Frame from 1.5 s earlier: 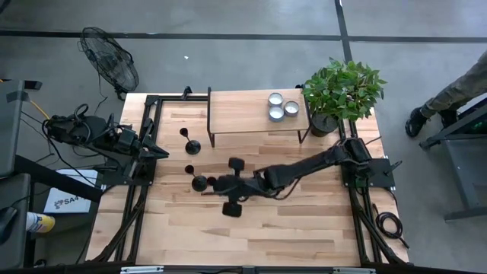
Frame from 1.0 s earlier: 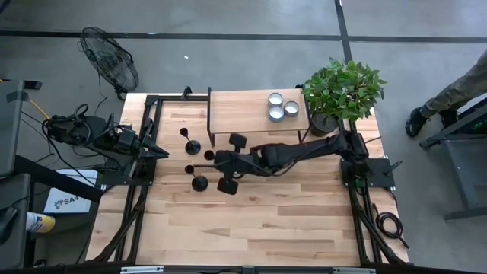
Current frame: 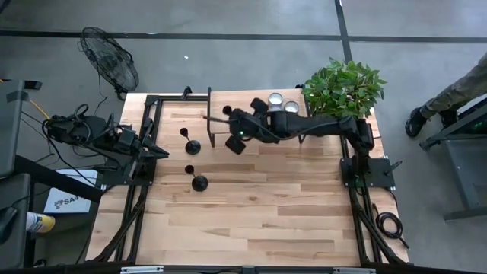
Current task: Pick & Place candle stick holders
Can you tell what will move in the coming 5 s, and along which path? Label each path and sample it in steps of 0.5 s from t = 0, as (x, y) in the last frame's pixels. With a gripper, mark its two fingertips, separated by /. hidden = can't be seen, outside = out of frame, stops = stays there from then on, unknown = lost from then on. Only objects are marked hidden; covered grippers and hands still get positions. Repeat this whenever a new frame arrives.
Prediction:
short black candlestick holder: (232, 118) (242, 113) (252, 108) (253, 107) (253, 107) (253, 108) (253, 109) (253, 109) (252, 109) (250, 109) (249, 106)
robot's right gripper: (235, 122)/(235, 122) (241, 113)/(241, 113) (250, 110)/(250, 110) (252, 108)/(252, 108) (252, 109)/(252, 109) (252, 109)/(252, 109) (252, 111)/(252, 111) (251, 110)/(252, 110) (249, 110)/(250, 110) (249, 110)/(249, 110) (247, 106)/(247, 105)

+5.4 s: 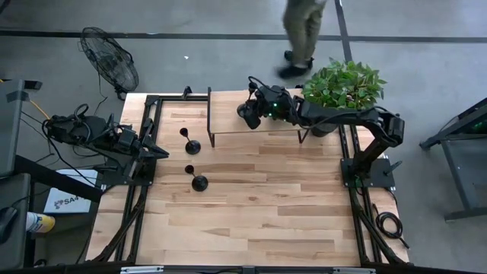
robot's left gripper: (169, 155)/(169, 156) (169, 155)/(169, 156) (169, 155)/(169, 156) (169, 155)/(169, 156) (169, 155)/(169, 156) (170, 154)/(170, 155) (171, 152)/(170, 153) (171, 150)/(171, 152) (172, 144)/(172, 146) (173, 141)/(173, 143) (175, 138)/(175, 140)
robot's right gripper: (245, 103)/(245, 103) (246, 105)/(247, 104) (245, 106)/(247, 104) (247, 105)/(252, 100) (267, 129)/(271, 121) (260, 167)/(261, 161) (278, 173)/(279, 169) (292, 168)/(293, 165) (298, 160)/(298, 160) stops

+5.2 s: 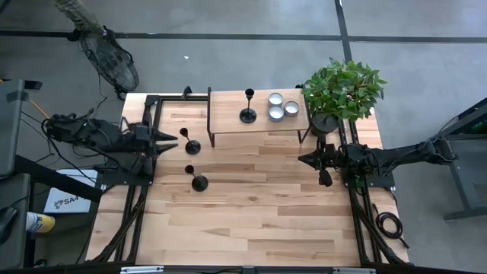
robot's left gripper: (179, 139)/(179, 145) (179, 154)/(179, 161) (188, 163)/(188, 169) (190, 163)/(190, 169) (190, 162)/(190, 168) (190, 164)/(190, 170) (195, 168)/(195, 176) (192, 168)/(192, 179) (196, 167)/(196, 179) (196, 164)/(196, 175) (195, 168)/(195, 177)
robot's right gripper: (298, 159)/(298, 158) (298, 154)/(298, 154) (298, 153)/(298, 153) (301, 143)/(301, 143) (299, 150)/(299, 150) stops

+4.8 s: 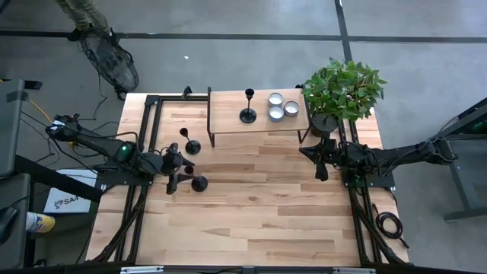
tall black candlestick holder: (196, 179) (196, 179) (196, 177) (199, 176) (205, 173) (207, 166) (207, 151) (204, 125) (212, 101) (219, 89) (224, 80)
robot's left gripper: (195, 166)/(195, 177) (195, 170)/(195, 175) (195, 172)/(195, 173) (197, 171)/(197, 171) (200, 169)/(200, 169) (201, 163)/(201, 163) (198, 148)/(198, 148) (197, 124)/(197, 124) (212, 92)/(212, 92) (224, 76)/(224, 76) (224, 70)/(224, 70)

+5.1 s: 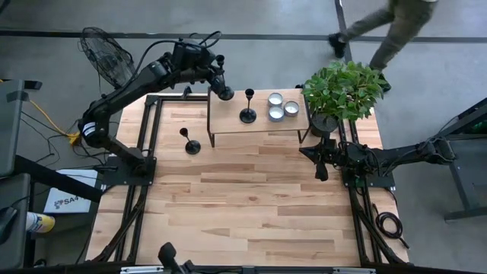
robot's left gripper: (223, 70)/(223, 70) (222, 74)/(222, 74) (224, 75)/(224, 75) (222, 79)/(222, 79) (222, 80)/(222, 80) (218, 83)/(220, 86) (217, 80)/(220, 83) (209, 85)/(212, 88) (222, 103)/(224, 108) (237, 116)/(239, 120) (241, 115)/(243, 121)

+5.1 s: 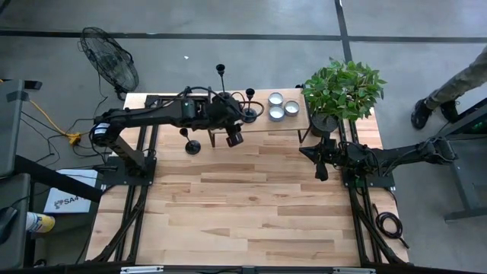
short black candlestick holder: (249, 107) (249, 107) (249, 107) (249, 107) (249, 107) (249, 107) (249, 107) (249, 107) (249, 107) (248, 103) (244, 98)
robot's left gripper: (240, 113)/(243, 122) (245, 107)/(250, 120) (248, 108)/(254, 120) (247, 101)/(255, 112) (248, 98)/(256, 108) (248, 96)/(253, 103) (250, 95)/(255, 102) (252, 98)/(253, 100) (252, 99)/(253, 100) (251, 95)/(251, 96) (246, 90)/(246, 90)

